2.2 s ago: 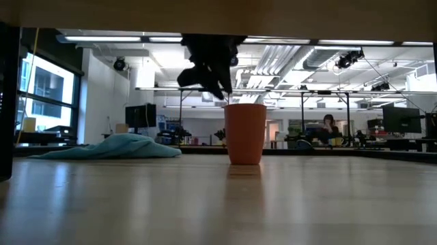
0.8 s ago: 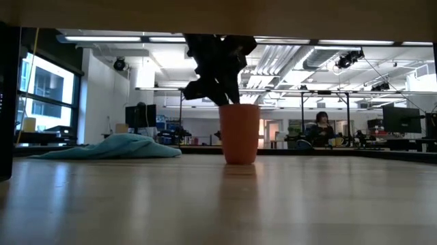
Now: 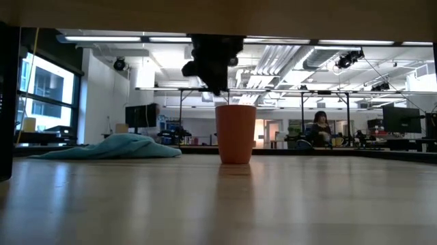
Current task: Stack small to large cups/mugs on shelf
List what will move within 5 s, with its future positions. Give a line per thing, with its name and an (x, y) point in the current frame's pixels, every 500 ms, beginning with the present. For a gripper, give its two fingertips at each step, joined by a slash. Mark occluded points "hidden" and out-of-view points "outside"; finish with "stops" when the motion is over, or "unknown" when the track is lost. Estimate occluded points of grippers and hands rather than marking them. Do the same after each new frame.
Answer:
orange cup: (236, 133) (236, 133) (235, 133) (222, 124) hidden hidden hidden hidden hidden hidden hidden
gripper: (218, 96)/(226, 91) (218, 116)/(226, 111) (217, 121)/(223, 118) (208, 112)/(213, 109) outside outside outside outside outside outside outside

